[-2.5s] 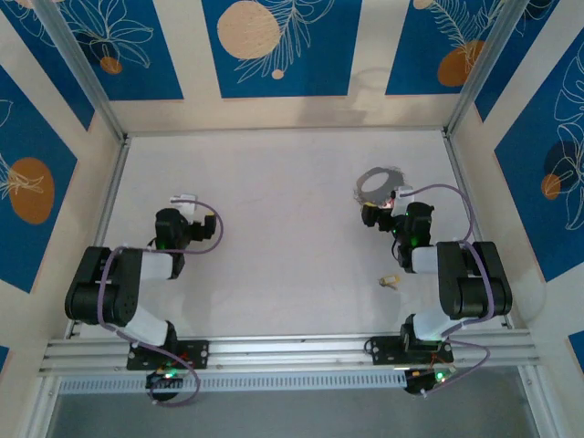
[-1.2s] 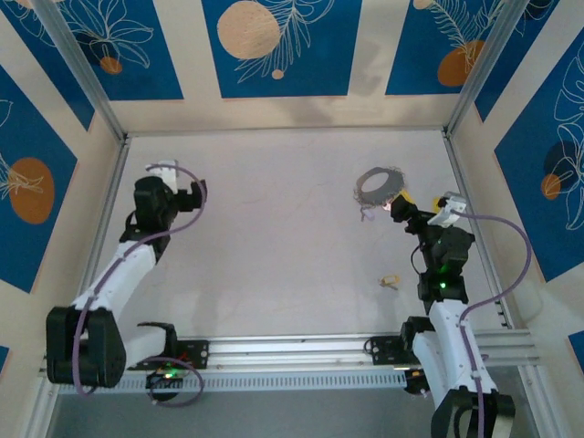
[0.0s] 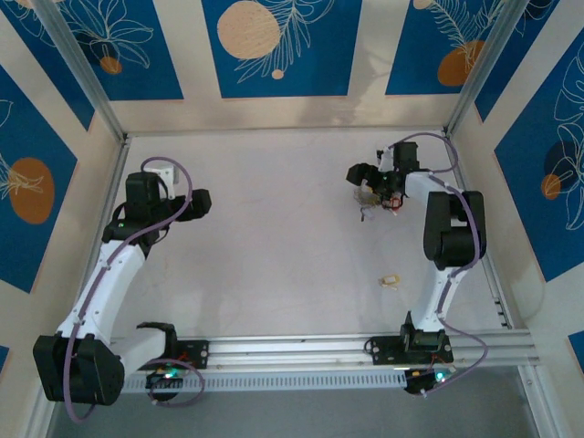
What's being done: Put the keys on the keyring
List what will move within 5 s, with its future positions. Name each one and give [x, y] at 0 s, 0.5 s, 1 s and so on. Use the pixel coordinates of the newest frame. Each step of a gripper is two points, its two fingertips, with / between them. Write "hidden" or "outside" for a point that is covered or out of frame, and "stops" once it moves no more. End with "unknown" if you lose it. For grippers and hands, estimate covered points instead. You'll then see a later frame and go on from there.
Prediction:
metal keyring disc with tagged keys: [379, 188] [340, 212] [301, 236] [277, 250] [273, 254] [255, 275] [255, 276] [255, 276] [255, 276] [255, 276] [260, 270]
robot's left gripper: [173, 200]/[204, 196] [171, 201]/[203, 197] [165, 199]/[199, 197] [169, 202]/[202, 200] [173, 203]/[205, 201] [176, 205]/[208, 202] [178, 206]/[210, 204] [180, 207]/[212, 205] [228, 239]/[251, 236] [244, 265]/[267, 258] [258, 256]/[283, 253]
robot's right gripper: [348, 177]/[368, 187] [326, 196]/[351, 203] [262, 252]/[288, 249] [293, 233]/[314, 233] [282, 238]/[302, 238] [262, 285]/[281, 278] [284, 253]/[293, 250] [287, 267]/[292, 260] [281, 265]/[285, 257] [296, 253]/[302, 244] [307, 248]/[315, 239]

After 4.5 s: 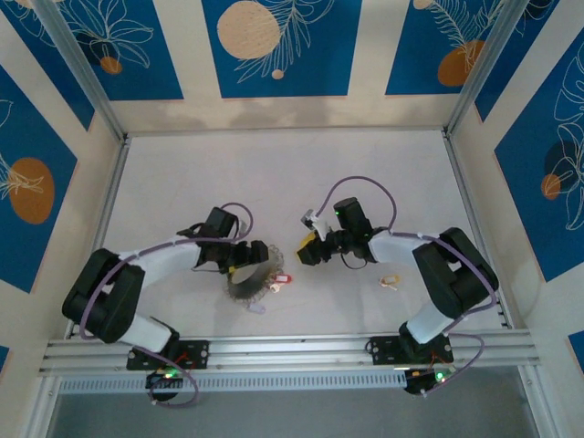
metal keyring disc with tagged keys: [255, 276] [260, 270] [277, 259] [281, 256] stops
robot's left gripper: [243, 265]/[267, 258] [258, 256]/[283, 253] [280, 246]/[301, 246] [283, 217]/[302, 224] [228, 206]/[256, 212] [217, 203]/[247, 210] stops
robot's right gripper: [295, 253]/[302, 244] [307, 248]/[315, 239] [313, 248]/[319, 244] [310, 263]/[316, 260] [295, 269]/[301, 264] [303, 271]/[303, 259] [305, 274]/[304, 263] [305, 263]/[305, 257] [304, 263]/[305, 259] [306, 263]/[306, 253] [307, 272]/[306, 261]

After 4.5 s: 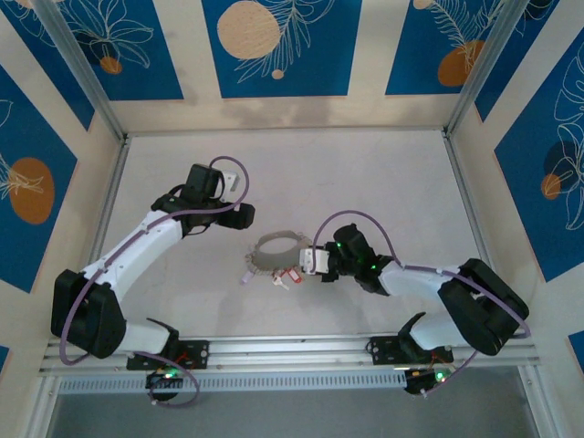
robot's right gripper: [306, 263]/[306, 254] [307, 272]/[306, 261] [304, 264]/[304, 257] [303, 262]/[303, 256] [308, 267]/[309, 256] [306, 270]/[306, 256] [303, 270]/[303, 257] [304, 272]/[303, 264] [301, 274]/[301, 263] [324, 224]/[334, 216] [314, 256]/[321, 257]

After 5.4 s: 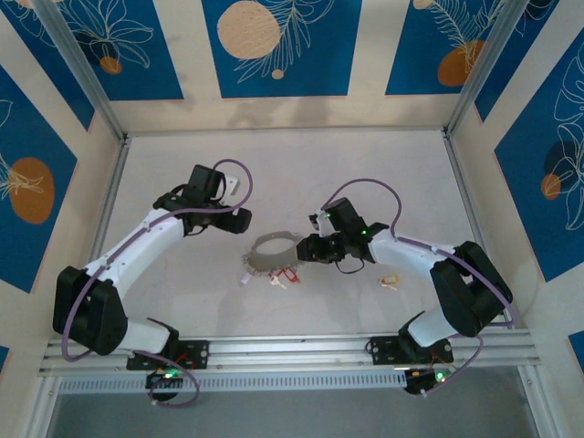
robot's right gripper: [297, 255]/[304, 255] [311, 249]/[318, 251] [305, 258]/[312, 259] [298, 254]/[304, 255] [295, 261]/[302, 261] [296, 258]/[305, 256] [292, 260]/[300, 258] [293, 261]/[298, 261] [295, 263]/[298, 263] [290, 266]/[295, 263] [300, 253]/[306, 250]

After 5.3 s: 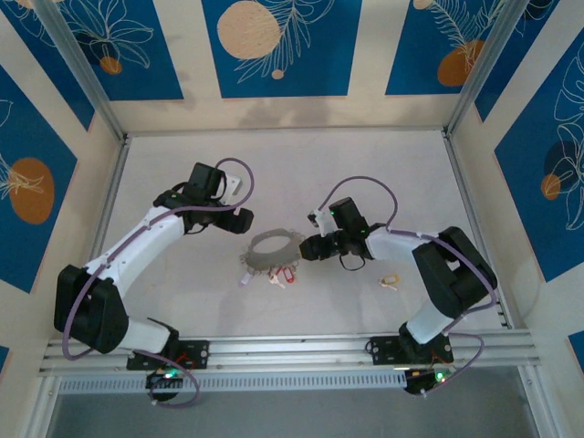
robot's left gripper: [217, 208]/[246, 220] [218, 208]/[247, 220] [218, 208]/[247, 220] [218, 209]/[247, 221] [218, 209]/[247, 221] [218, 209]/[247, 221] [219, 210]/[248, 222] [219, 210]/[248, 222] [220, 210]/[248, 222] [220, 210]/[248, 222] [230, 209]/[256, 222]
robot's right gripper: [300, 251]/[308, 248] [296, 250]/[305, 248] [293, 260]/[300, 258] [296, 255]/[303, 252] [308, 247]/[316, 244] [304, 236]/[311, 237] [301, 231]/[306, 234] [303, 234]/[307, 236] stops

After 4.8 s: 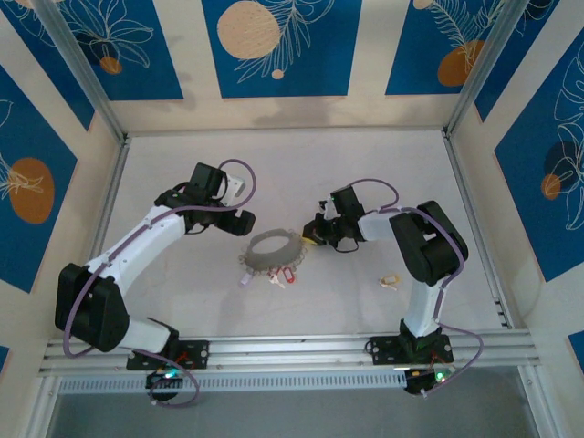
metal keyring disc with tagged keys: [273, 252] [272, 249] [273, 248] [272, 256] [269, 262] [268, 265] [267, 267] [275, 263] [285, 260] [283, 264] [285, 268]
robot's left gripper: [220, 210]/[249, 222] [262, 207]/[278, 234] [269, 193]/[277, 214] [273, 209]/[276, 226] [278, 223]/[278, 236] [277, 234]/[276, 247] [280, 243]/[280, 247] [279, 242]/[279, 242] [282, 242]/[282, 242] [283, 242]/[283, 242] [286, 249]/[286, 249]
robot's right gripper: [301, 236]/[302, 236] [300, 227]/[301, 227] [297, 219]/[297, 219] [286, 230]/[287, 229] [282, 240]/[282, 239] [281, 242]/[281, 241] [280, 243]/[280, 242] [288, 255]/[289, 244] stops

